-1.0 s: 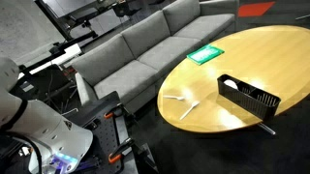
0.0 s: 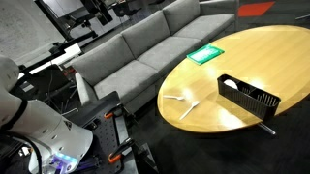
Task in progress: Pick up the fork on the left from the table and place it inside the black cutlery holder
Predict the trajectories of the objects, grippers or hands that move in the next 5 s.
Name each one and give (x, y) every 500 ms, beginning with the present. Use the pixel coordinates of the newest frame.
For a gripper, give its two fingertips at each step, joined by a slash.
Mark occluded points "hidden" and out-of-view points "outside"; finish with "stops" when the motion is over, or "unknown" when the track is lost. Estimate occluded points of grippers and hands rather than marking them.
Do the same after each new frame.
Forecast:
white plastic fork: (174, 97) (174, 97) (174, 97) (174, 97) (174, 97) (174, 97) (174, 97) (174, 97) (175, 97) (177, 96) (182, 91)
gripper: (107, 23)/(111, 20) (130, 51)/(133, 42) (136, 64)/(140, 54) (141, 68)/(145, 58) (155, 82)/(160, 71) (162, 91)/(168, 81) (167, 96)/(173, 86) (171, 99)/(177, 89) (175, 100)/(179, 93) (178, 96)/(179, 95) (184, 92)/(184, 90)

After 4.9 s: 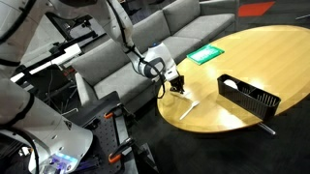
white plastic fork: (180, 93) (191, 80) (195, 76) (223, 78) (250, 80) (272, 80) (275, 83) (271, 88) (264, 91) (263, 94) (270, 101)
gripper: (182, 93)/(183, 92) (194, 80)/(195, 78) (198, 76)/(199, 74) (222, 79)/(224, 78) (261, 81)/(263, 78) (273, 80)/(276, 78) (277, 83)/(279, 80) (273, 87)/(275, 85) (266, 89)/(267, 87) (261, 92)/(265, 88) (256, 93)/(268, 81)

